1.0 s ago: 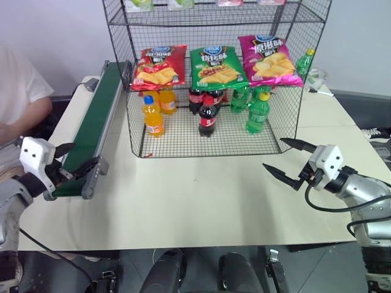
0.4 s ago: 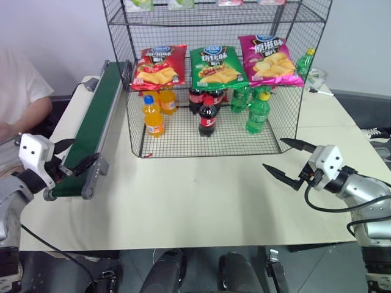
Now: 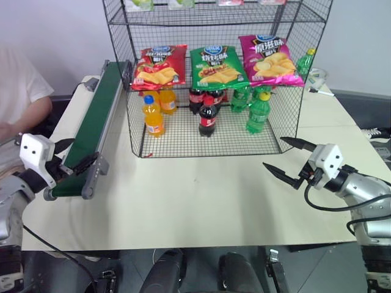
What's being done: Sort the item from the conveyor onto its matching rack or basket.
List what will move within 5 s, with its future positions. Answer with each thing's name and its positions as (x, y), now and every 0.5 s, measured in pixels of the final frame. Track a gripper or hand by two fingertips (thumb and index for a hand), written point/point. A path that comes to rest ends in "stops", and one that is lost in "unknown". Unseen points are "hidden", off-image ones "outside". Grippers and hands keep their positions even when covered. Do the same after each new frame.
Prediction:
red chip bag: (159, 67) (159, 67) (159, 67) (159, 62) (45, 50) (87, 60) (112, 69) (107, 78) (103, 88) (98, 98) (94, 110)
left gripper: (75, 139)/(99, 153) (76, 141)/(100, 154) (76, 142)/(101, 155) (77, 144)/(101, 157) (77, 143)/(102, 156) (75, 143)/(99, 156) (72, 145)/(98, 160) (71, 148)/(97, 164) (70, 145)/(95, 162) (46, 150)/(75, 172) (38, 171)/(64, 189)
right gripper: (280, 137)/(262, 162) (280, 136)/(262, 161) (279, 135)/(262, 159) (279, 136)/(261, 160) (279, 136)/(262, 160) (278, 135)/(261, 159) (276, 135)/(260, 160) (274, 135)/(258, 160) (274, 135)/(258, 160) (250, 144)/(241, 173) (236, 156)/(231, 185)
human hand: outside outside (61, 61)/(78, 74) (148, 67)/(154, 83) (26, 9)/(35, 16) (68, 45)/(76, 54) (101, 70)/(107, 80) (24, 93)/(32, 99) outside outside outside

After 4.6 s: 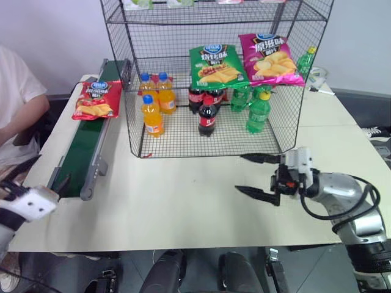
red chip bag: (98, 100) (93, 113) (89, 126) (82, 142) (75, 160) (68, 179) (68, 177) (85, 151) (125, 99) (147, 66) (149, 68)
left gripper: (42, 155)/(70, 175) (37, 175)/(63, 193) (36, 189)/(58, 206) (46, 184)/(67, 201) (51, 180)/(71, 197) (56, 177)/(73, 194) (64, 179)/(69, 186) (81, 150)/(86, 158) (118, 95)/(123, 103) (142, 65)/(146, 72) (146, 71)/(150, 77)
right gripper: (239, 156)/(234, 186) (235, 156)/(230, 185) (232, 156)/(227, 185) (229, 160)/(224, 188) (227, 162)/(223, 191) (226, 164)/(222, 193) (226, 163)/(222, 193) (232, 151)/(224, 179) (244, 129)/(229, 153) (248, 118)/(229, 140) (248, 118)/(229, 140)

